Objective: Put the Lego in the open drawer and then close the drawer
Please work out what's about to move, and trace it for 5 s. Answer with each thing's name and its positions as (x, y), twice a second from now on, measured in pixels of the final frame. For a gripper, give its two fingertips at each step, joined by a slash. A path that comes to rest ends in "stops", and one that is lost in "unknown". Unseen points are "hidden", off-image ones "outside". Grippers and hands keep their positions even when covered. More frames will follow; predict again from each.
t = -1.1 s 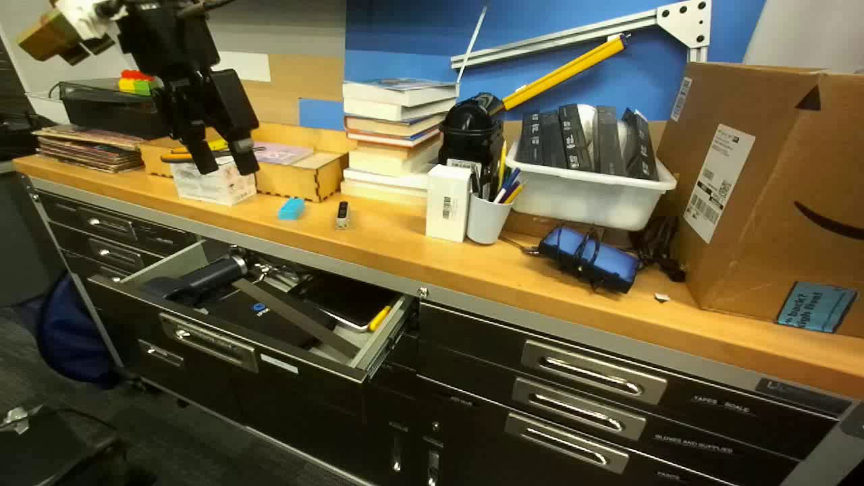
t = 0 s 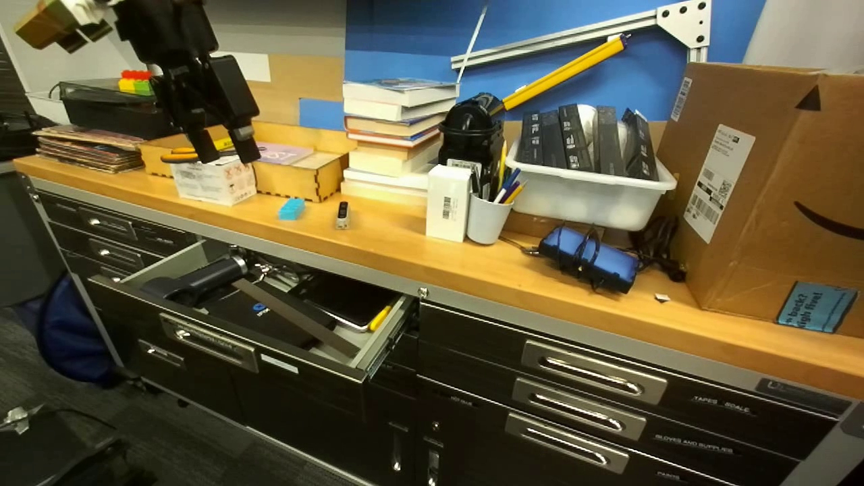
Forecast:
blue Lego brick: (292, 209) (292, 209) (292, 209) (292, 209) (292, 209) (286, 212) (268, 220) (251, 227) (248, 245) (257, 271) (263, 289)
gripper: (253, 160)/(215, 161) (280, 154)/(236, 151) (272, 171)/(225, 161) (272, 191)/(225, 182) (297, 201)/(255, 198) (305, 211)/(275, 210) (298, 213)/(283, 212) (275, 225)/(259, 223) (245, 254)/(229, 251) (262, 282)/(248, 278) (269, 297)/(256, 292)

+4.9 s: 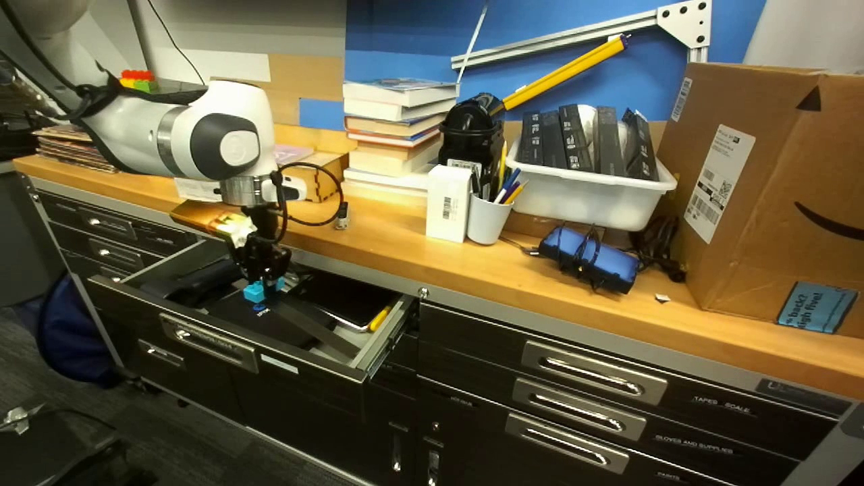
blue Lego brick: (263, 288) (263, 293) (263, 296) (263, 296) (263, 296) (273, 289) (288, 277) hidden hidden hidden hidden
black drawer with metal handle: (259, 311) (259, 311) (259, 311) (259, 311) (259, 311) (268, 307) (281, 300) (292, 295) (301, 290) stops
gripper: (270, 294)/(257, 289) (270, 300)/(244, 290) (225, 330)/(193, 310) (186, 349)/(151, 325) (186, 377)/(144, 356) (227, 354)/(192, 337) (258, 331)/(227, 321) (284, 305)/(251, 306) (307, 286)/(276, 291) (312, 279)/(284, 286) (290, 284)/(257, 284)

